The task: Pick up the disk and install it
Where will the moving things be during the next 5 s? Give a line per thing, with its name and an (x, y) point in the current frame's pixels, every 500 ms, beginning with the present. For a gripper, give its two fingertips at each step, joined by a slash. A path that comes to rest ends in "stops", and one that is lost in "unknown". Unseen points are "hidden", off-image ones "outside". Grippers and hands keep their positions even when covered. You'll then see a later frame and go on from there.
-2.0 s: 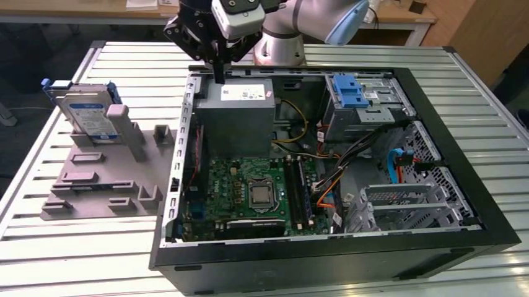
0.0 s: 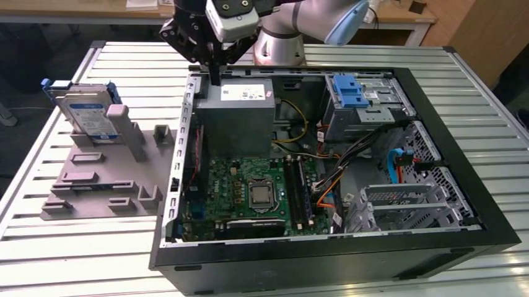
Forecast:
gripper: (220, 83)/(219, 83) (219, 83)/(218, 83) (218, 83)/(218, 83) (217, 84)/(217, 84) (217, 84)/(216, 84) (216, 85)/(215, 85) (215, 85)/(214, 85) (213, 86)/(213, 86) (210, 86)/(209, 86) (206, 86)/(205, 86) (201, 84)/(200, 84)

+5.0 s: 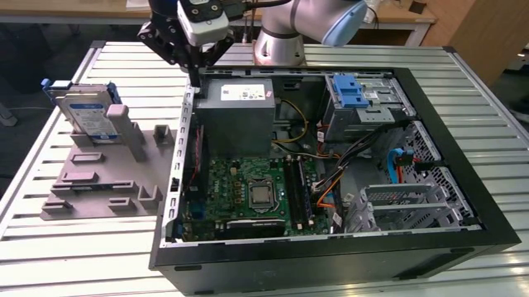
gripper: (201, 84)/(200, 84) (196, 84)/(195, 84) (195, 84)/(195, 84) (194, 84)/(194, 84) (190, 84)/(190, 84) (185, 84)/(185, 84) (184, 83)/(183, 83) (180, 82)/(179, 82) (174, 82)/(174, 82) (168, 82)/(168, 82) (166, 82)/(166, 82)

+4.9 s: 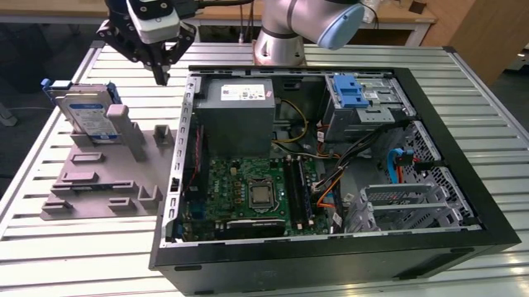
gripper: (166, 82)/(166, 82) (165, 82)/(164, 82) (159, 79)/(159, 79) (156, 77)/(155, 77) (154, 77)/(153, 77) (154, 77)/(153, 77) (153, 77)/(153, 77) (150, 77)/(149, 77) (147, 78)/(146, 78) (143, 78)/(142, 78) (138, 77)/(138, 77)

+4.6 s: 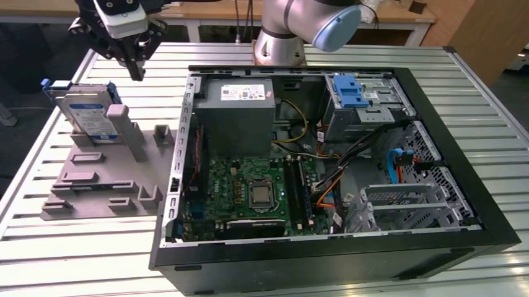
gripper: (142, 78)/(142, 78) (137, 77)/(137, 77) (134, 77)/(134, 77) (134, 77)/(134, 77) (131, 77)/(130, 77) (125, 77)/(125, 77) (120, 77)/(120, 77) (116, 77)/(116, 77) (112, 77)/(111, 77) (107, 78)/(107, 78) (103, 78)/(102, 78)

